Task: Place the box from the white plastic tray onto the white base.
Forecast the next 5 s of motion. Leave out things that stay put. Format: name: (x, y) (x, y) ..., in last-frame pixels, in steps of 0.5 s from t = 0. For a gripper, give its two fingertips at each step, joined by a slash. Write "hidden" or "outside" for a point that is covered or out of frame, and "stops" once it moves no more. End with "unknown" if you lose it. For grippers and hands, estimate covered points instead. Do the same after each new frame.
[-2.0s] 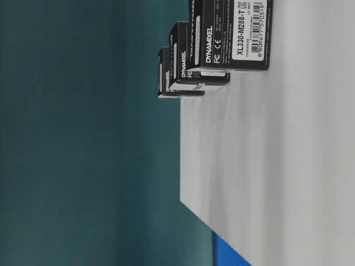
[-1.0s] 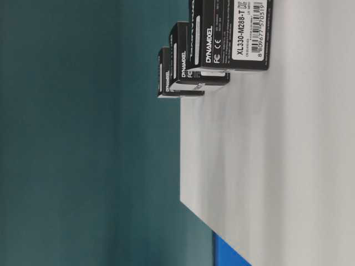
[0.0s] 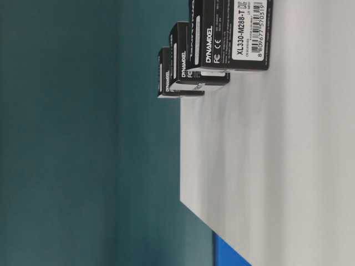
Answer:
black and white Dynamixel box: hidden hidden hidden hidden hidden hidden (165, 1) (202, 5) (267, 13) (287, 15) (292, 15)
black robot gripper: outside outside outside outside outside outside outside outside (222, 6)/(239, 0) (235, 8)/(254, 0) (243, 7)/(263, 0)

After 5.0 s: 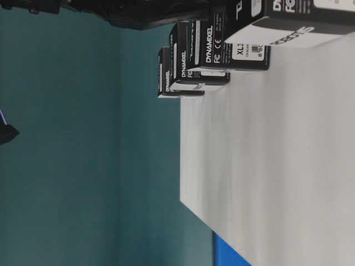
black robot gripper: (243, 7)/(263, 0) (243, 8)/(263, 0) (244, 10)/(263, 0) (231, 5)/(248, 0) (193, 1)/(200, 0) outside outside outside outside outside outside

